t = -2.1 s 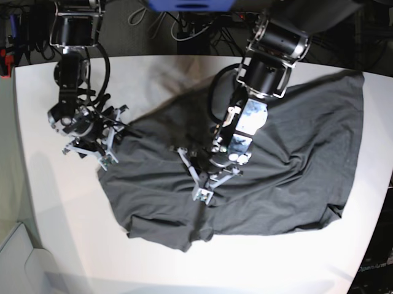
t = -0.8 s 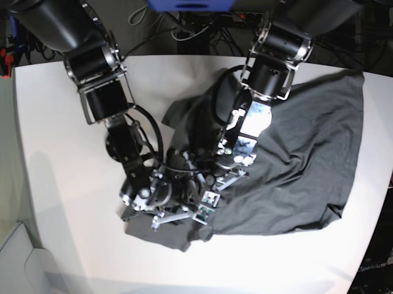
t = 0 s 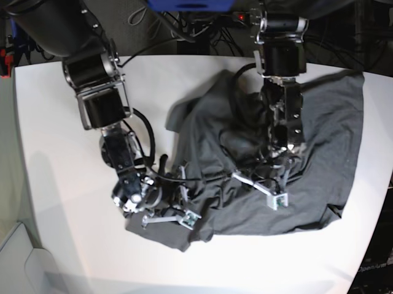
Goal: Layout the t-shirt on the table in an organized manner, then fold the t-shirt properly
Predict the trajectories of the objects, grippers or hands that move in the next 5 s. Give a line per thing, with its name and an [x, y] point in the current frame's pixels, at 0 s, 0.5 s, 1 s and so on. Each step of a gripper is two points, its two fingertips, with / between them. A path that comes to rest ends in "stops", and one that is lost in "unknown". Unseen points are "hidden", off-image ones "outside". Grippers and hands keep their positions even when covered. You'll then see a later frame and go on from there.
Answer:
dark grey t-shirt: [260, 162] [260, 163] [260, 163] [260, 163] [261, 163] [262, 163] [259, 161] [257, 159] [248, 156] [236, 152] [228, 148]
robot's left gripper: [248, 185]/[245, 186] [289, 172]/[286, 174] [289, 168]/[286, 170] [289, 169]/[286, 170] [288, 170]/[286, 171] [289, 170]/[286, 171] [289, 170]/[286, 171] [292, 180]/[289, 181] stops
robot's right gripper: [187, 195]/[184, 199] [205, 201]/[193, 218] [166, 123]/[151, 137] [172, 110]/[158, 124] [190, 108]/[177, 123] [202, 105]/[196, 112] [161, 100]/[160, 101] [162, 71]/[161, 72] [163, 62]/[162, 63] [96, 81]/[95, 82] [90, 75]/[89, 75]

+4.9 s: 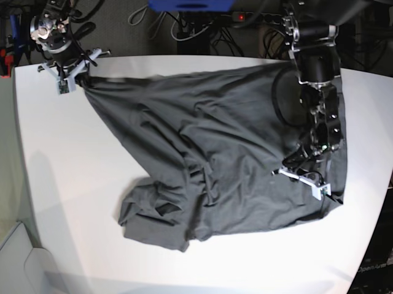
dark grey t-shirt: [231, 150] [218, 140] [214, 138] [214, 138] [214, 138] [213, 138] [207, 139] [191, 140] [186, 140] stops
robot's left gripper: [293, 178]/[290, 179] [293, 178]/[290, 179] [293, 178]/[290, 179] [294, 178]/[291, 179] [294, 179]/[291, 180] [294, 179]/[291, 180] [307, 186]/[304, 187] [308, 194]/[305, 195] [304, 203]/[301, 205] [296, 168]/[293, 169] [318, 155]/[316, 156]
robot's right gripper: [91, 77]/[90, 77] [68, 69]/[67, 69] [77, 109]/[66, 110] [133, 167]/[120, 174] [158, 175]/[139, 187] [156, 178]/[146, 183] [105, 189]/[104, 190] [52, 165]/[51, 165] [54, 162]/[44, 163] [80, 189]/[69, 192] [136, 182]/[134, 183]

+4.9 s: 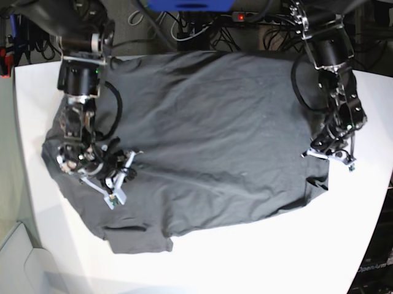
dark grey t-shirt: [185, 140] [186, 142] [190, 145] [192, 146] [193, 147] [201, 151] [207, 152] [211, 153] [216, 157] [226, 158] [232, 158]
robot's left gripper: [319, 155]/[316, 156] [320, 167]/[317, 169] [333, 185]/[331, 186] [327, 210]/[324, 211] [316, 158]/[313, 160] [326, 177]/[323, 179] [328, 223]/[325, 224] [269, 168]/[266, 169] [263, 143]/[260, 143] [306, 171]/[304, 172] [299, 191]/[296, 191]
robot's right gripper: [133, 175]/[130, 176] [147, 188]/[145, 189] [137, 207]/[135, 208] [138, 188]/[136, 190] [145, 155]/[142, 157] [165, 168]/[163, 169] [159, 183]/[157, 185] [113, 158]/[110, 160] [105, 147]/[102, 149] [106, 121]/[104, 123] [132, 125]/[130, 127]

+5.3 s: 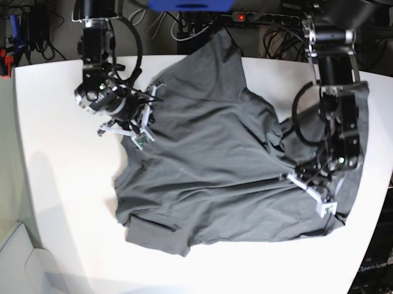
dark grey t-shirt: [232, 158] [224, 157] [218, 157] [215, 158] [207, 154] [198, 151] [189, 147] stops
robot's left gripper: [304, 185]/[300, 186] [339, 130]/[336, 131] [337, 128]/[335, 129] [333, 129]/[330, 129] [330, 145]/[326, 146] [333, 149]/[329, 149] [330, 161]/[327, 162] [310, 178]/[307, 180] [302, 190]/[299, 191] [318, 195]/[315, 196] [310, 220]/[308, 221]
robot's right gripper: [154, 120]/[151, 122] [124, 131]/[121, 132] [96, 125]/[93, 126] [86, 120]/[84, 121] [107, 141]/[105, 143] [94, 126]/[91, 127] [98, 136]/[95, 137] [132, 176]/[129, 178] [137, 186]/[135, 187] [128, 195]/[126, 196] [122, 192]/[119, 193]

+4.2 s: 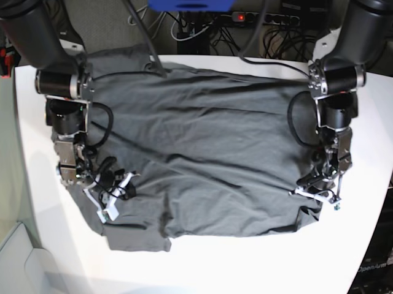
robot's left gripper: [310, 191]/[307, 192] [324, 218]/[321, 219] [295, 207]/[292, 208] [300, 210]/[297, 211] [295, 213]/[292, 214] [288, 152]/[285, 152] [330, 122]/[314, 127] [342, 100]/[316, 110] [365, 82]/[340, 101] [353, 83]/[331, 103] [346, 92]/[331, 104]
robot's right gripper: [134, 191]/[132, 191] [125, 199]/[123, 200] [120, 182]/[118, 183] [124, 162]/[121, 164] [136, 135]/[134, 137] [128, 124]/[123, 127] [105, 111]/[89, 117] [87, 105]/[70, 109] [80, 103]/[63, 107] [76, 101]/[59, 105] [64, 98]/[48, 101]

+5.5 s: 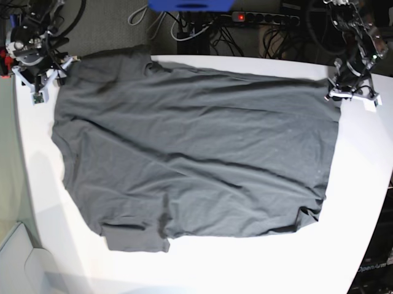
robot's left gripper: [335, 99]/[334, 99] [335, 105]/[334, 106] [338, 111]/[337, 112] [338, 110]/[337, 111] [338, 110]/[337, 111] [338, 110]/[337, 111] [338, 110]/[337, 111] [338, 110]/[338, 110] [340, 110]/[340, 111] [345, 118]/[344, 118] [348, 111]/[347, 111]
robot's right gripper: [65, 82]/[49, 85] [68, 81]/[51, 84] [78, 86]/[56, 89] [83, 85]/[60, 87] [75, 85]/[72, 85] [78, 84]/[67, 85] [83, 82]/[64, 83] [84, 86]/[66, 86] [86, 86]/[74, 86] [71, 90]/[69, 90] [59, 114]/[57, 114]

